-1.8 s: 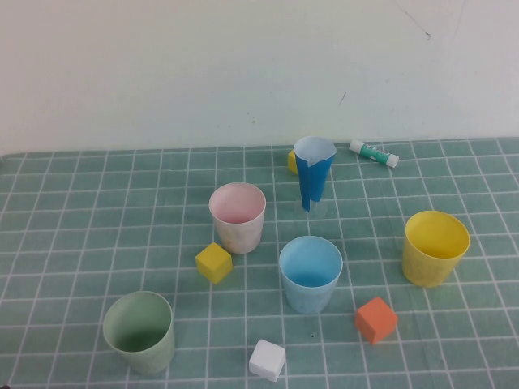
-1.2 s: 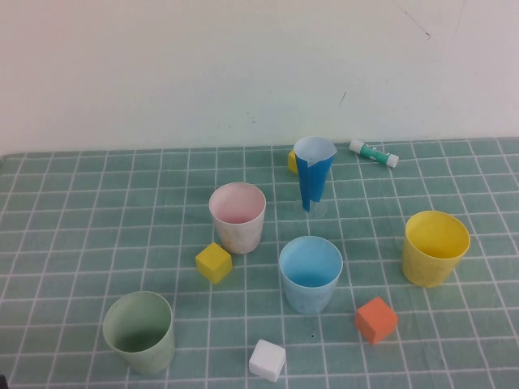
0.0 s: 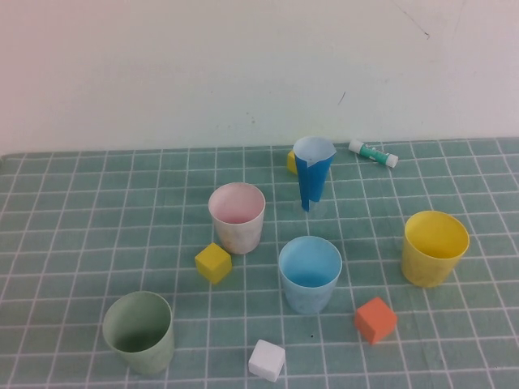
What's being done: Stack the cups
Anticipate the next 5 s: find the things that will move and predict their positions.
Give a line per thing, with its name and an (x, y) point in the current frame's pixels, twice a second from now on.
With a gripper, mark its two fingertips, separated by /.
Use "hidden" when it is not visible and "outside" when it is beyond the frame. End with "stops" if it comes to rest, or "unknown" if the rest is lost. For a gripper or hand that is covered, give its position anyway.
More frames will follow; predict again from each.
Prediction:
green cup: (139, 332) (139, 332) (143, 328) (160, 307) (190, 175) (230, 184) (235, 202) stops
yellow cup: (435, 248) (435, 248) (435, 248) (435, 248) (435, 248) (435, 248) (435, 248) (435, 248) (435, 248) (435, 250) (374, 177)
robot's left gripper: outside (43, 330)/(44, 330) (74, 309)/(123, 312) (128, 321)/(134, 321) (165, 151)/(166, 151) (209, 177)/(210, 177) (189, 135)/(201, 140) (73, 46)/(74, 46) (39, 203)/(39, 203) (41, 233)/(42, 233) (17, 222)/(18, 222)
robot's right gripper: outside outside outside outside outside outside outside (501, 231)/(501, 231) (437, 229)/(449, 208) (437, 245)/(445, 233) (374, 160)/(375, 158)

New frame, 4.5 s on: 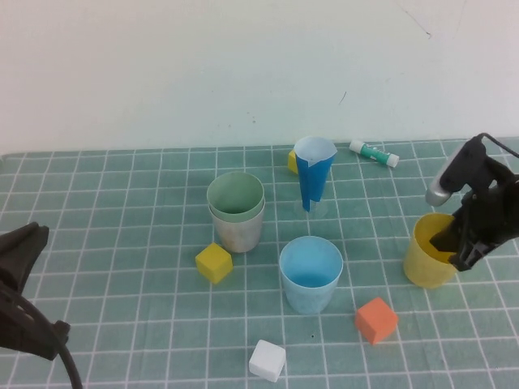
yellow cup: (435, 250) (374, 177) (332, 236) (327, 256) (302, 220) (244, 109) (252, 175) (239, 184) (234, 188) stops
light blue cup: (311, 274) (311, 274) (315, 274) (321, 274) (297, 228) (234, 117) (247, 183) (238, 194) (235, 199) stops
robot's left gripper: (41, 233)/(42, 233) (17, 222)/(18, 222) (12, 221)/(13, 222) (12, 221)/(13, 222) (12, 221)/(12, 221) (12, 222)/(12, 222) (12, 222)/(12, 222) (12, 222)/(12, 222) (12, 224)/(13, 224) (18, 227)/(18, 228) (2, 321)/(2, 321)
robot's right gripper: (437, 245)/(445, 233) (374, 160)/(375, 158) (330, 218)/(331, 216) (317, 240)/(327, 218) (312, 247)/(313, 244) (237, 104)/(239, 100) (247, 168)/(248, 165) (237, 151)/(245, 133) outside outside outside

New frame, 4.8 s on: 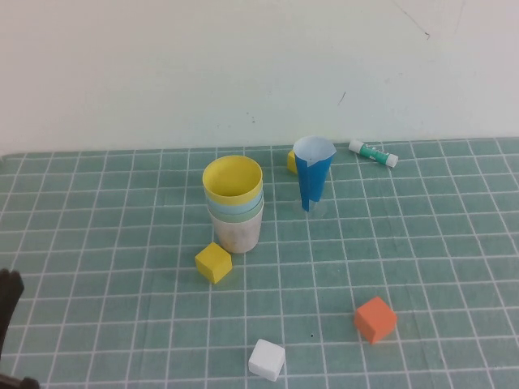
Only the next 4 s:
robot's left gripper: (11, 279)/(12, 279) (7, 356)/(7, 356) (8, 358)/(8, 358) outside outside stops

